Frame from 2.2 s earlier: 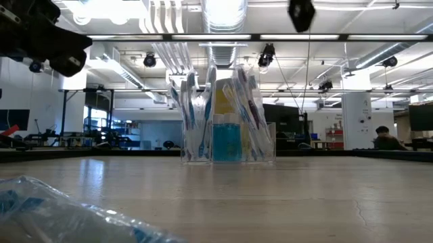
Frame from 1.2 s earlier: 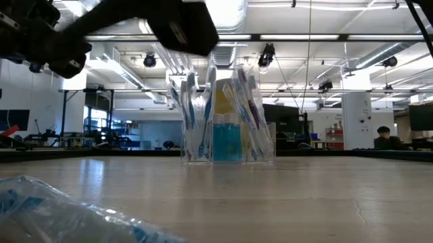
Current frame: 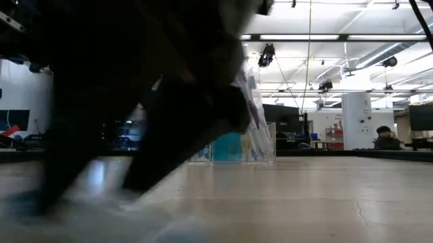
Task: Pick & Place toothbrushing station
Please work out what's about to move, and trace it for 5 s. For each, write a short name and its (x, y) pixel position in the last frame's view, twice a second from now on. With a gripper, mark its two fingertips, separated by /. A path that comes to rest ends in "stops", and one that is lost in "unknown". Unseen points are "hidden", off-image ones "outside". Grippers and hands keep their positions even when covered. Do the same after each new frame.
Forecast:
wrapped blue and white toothbrush: (88, 219) (114, 176) (119, 157) hidden (182, 8) (159, 10) (153, 6) (153, 6) (153, 10) (138, 16) (121, 19)
robot's left gripper: (92, 53)/(91, 52) (92, 62)/(91, 61) (92, 62)/(91, 61) (93, 59)/(92, 58) (104, 39)/(100, 35) (124, 24)/(118, 14) outside outside outside outside outside
robot's right gripper: (69, 233)/(130, 220) (144, 198)/(162, 190) (154, 159)/(156, 158) outside (176, 0)/(176, 1) (162, 15)/(162, 16) (152, 4)/(152, 4) (151, 10)/(152, 10) (151, 13)/(152, 14) (159, 2)/(165, 12) (235, 11)/(235, 13)

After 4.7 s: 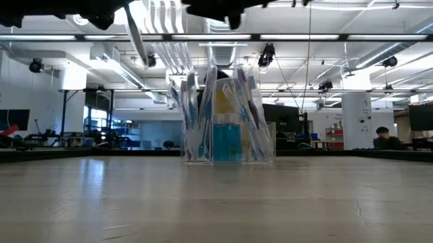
wrapped blue and white toothbrush: (129, 19) (116, 20) (145, 30) (174, 51) (191, 81) (194, 97) (196, 111) stops
robot's left gripper: outside outside outside (184, 35)/(183, 34) (200, 69)/(200, 69) (204, 99)/(204, 99) (199, 97)/(201, 94) (167, 61)/(163, 54) (114, 30)/(113, 29) (110, 41)/(110, 40) (103, 50)/(103, 50)
robot's right gripper: outside/(185, 9) (262, 14)/(262, 14) (302, 26)/(302, 26) (315, 47)/(315, 47) (318, 55)/(318, 55) (318, 55)/(318, 55) (318, 54)/(318, 54) (318, 54)/(318, 54) (319, 49)/(319, 49) (324, 58)/(324, 58) (334, 58)/(334, 58)

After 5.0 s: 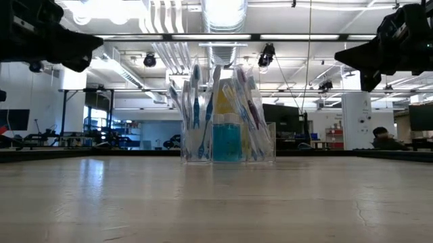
robot's left gripper: (103, 50)/(103, 50) (100, 58)/(100, 58) (101, 61)/(100, 61) stops

